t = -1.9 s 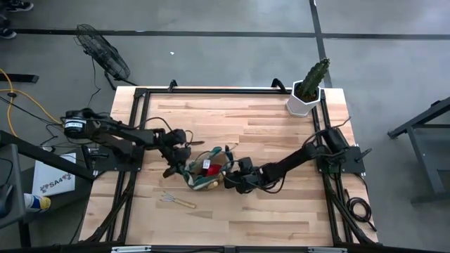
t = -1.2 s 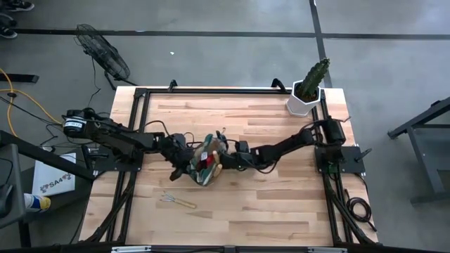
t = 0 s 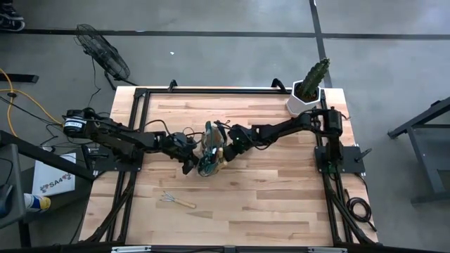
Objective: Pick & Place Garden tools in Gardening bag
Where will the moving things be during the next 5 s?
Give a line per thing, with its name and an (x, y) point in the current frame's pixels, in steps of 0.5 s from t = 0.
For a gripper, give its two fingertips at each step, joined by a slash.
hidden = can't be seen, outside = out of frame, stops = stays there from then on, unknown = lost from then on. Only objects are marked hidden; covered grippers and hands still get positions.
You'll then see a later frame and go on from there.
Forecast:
robot's left gripper: (202, 162)/(202, 162) (200, 162)/(200, 162) (192, 161)/(192, 161) (192, 159)/(192, 159) (189, 156)/(189, 156) (191, 152)/(191, 152) (193, 138)/(193, 138) (196, 127)/(196, 127) (201, 119)/(201, 119) (208, 118)/(208, 118) (206, 110)/(206, 110)
robot's right gripper: (230, 154)/(230, 154) (237, 151)/(237, 150) (239, 173)/(240, 173) (232, 187)/(232, 187) (223, 187)/(224, 187) (220, 186)/(220, 186) (215, 184)/(215, 184) (219, 178)/(219, 178) (226, 178)/(226, 178) (219, 192)/(219, 192) (204, 188)/(204, 188)

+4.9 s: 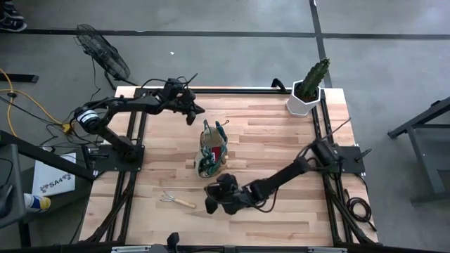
green and beige gardening bag: (212, 151) (212, 151) (212, 151) (212, 150) (213, 149) (214, 147) (217, 145) stops
robot's left gripper: (205, 111)/(205, 111) (211, 111)/(211, 111) (217, 112)/(217, 112) (211, 125)/(211, 125) (206, 132)/(206, 132) (203, 140)/(203, 140) (202, 159)/(202, 159) (190, 157)/(190, 157) (181, 144)/(181, 144) (184, 132)/(184, 132) (200, 124)/(200, 124)
robot's right gripper: (205, 189)/(205, 189) (202, 183)/(202, 183) (201, 180)/(201, 180) (205, 174)/(205, 174) (210, 174)/(210, 174) (220, 166)/(220, 166) (225, 158)/(225, 158) (227, 163)/(227, 163) (227, 165)/(227, 165) (234, 166)/(234, 166) (236, 146)/(236, 146)

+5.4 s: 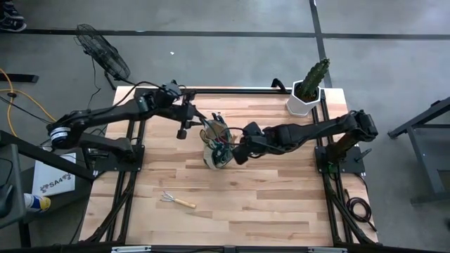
green and beige gardening bag: (218, 143) (218, 143) (218, 143) (218, 143) (214, 144) (208, 148) (207, 155) (209, 163) (214, 165) (217, 166) (219, 167)
robot's left gripper: (206, 119)/(205, 124) (216, 124)/(213, 131) (217, 127)/(212, 133) (215, 129)/(214, 131) (208, 127)/(208, 128) (194, 139)/(194, 139) (194, 158)/(194, 158) (204, 165)/(204, 165) (220, 165)/(220, 165) (229, 164)/(229, 164) (234, 164)/(234, 164)
robot's right gripper: (243, 145)/(244, 144) (246, 147)/(251, 144) (249, 147)/(253, 144) (249, 147)/(254, 144) (249, 147)/(253, 144) (247, 146)/(252, 143) (247, 145)/(251, 142) (251, 150)/(256, 147) (263, 163)/(269, 161) (274, 172)/(279, 171) (275, 171)/(281, 170)

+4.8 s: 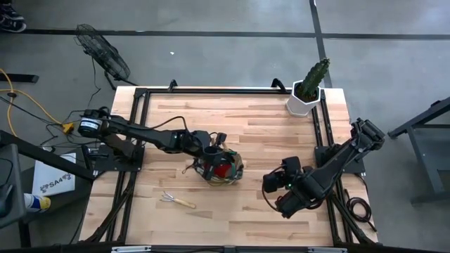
robot's left gripper: (234, 164)/(234, 164) (233, 164)/(233, 165) (229, 157)/(225, 166) (218, 146)/(216, 157) (181, 157)/(177, 167) (172, 179)/(169, 188) (174, 187)/(171, 196) (176, 194)/(173, 203) (177, 198)/(174, 206) (175, 202)/(174, 205) (174, 209)/(173, 211)

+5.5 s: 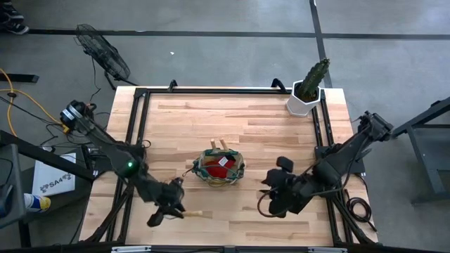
wooden-handled hand rake: (183, 214) (193, 202) (203, 191) (206, 187) (208, 186) (209, 187) (208, 188) (208, 188) (208, 188) (209, 188) (210, 184)
robot's left gripper: (183, 216)/(182, 219) (201, 204)/(199, 206) (206, 196)/(204, 198) (211, 186)/(208, 188) (212, 190)/(209, 192) (212, 192)/(208, 194) (211, 192)/(208, 194) (212, 192)/(209, 194) (213, 192)/(209, 194) (213, 191)/(210, 193) (221, 189)/(211, 195)
robot's right gripper: (261, 189)/(263, 182) (244, 189)/(243, 182) (234, 179)/(232, 164) (220, 180)/(216, 165) (216, 185)/(211, 169) (210, 189)/(206, 174) (210, 187)/(206, 175) (209, 185)/(206, 174) (209, 184)/(207, 178) (209, 182)/(207, 179) (207, 178)/(206, 174)

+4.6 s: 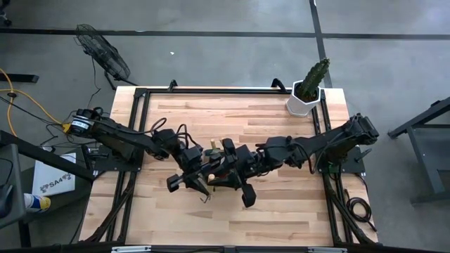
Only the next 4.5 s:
wooden-handled hand rake: (209, 188) (210, 183) (221, 180) (228, 186) (228, 188) (220, 183) (214, 178) (214, 177) stops
robot's left gripper: (214, 191)/(210, 194) (221, 190)/(212, 196) (209, 184)/(203, 191) (189, 155)/(186, 164) (183, 157)/(181, 164) (181, 155)/(178, 161) stops
robot's right gripper: (209, 183)/(207, 179) (207, 176)/(206, 173) (213, 174)/(213, 171) (225, 180)/(226, 177) (219, 186)/(220, 183) (213, 174)/(214, 171) (209, 170)/(209, 168) stops

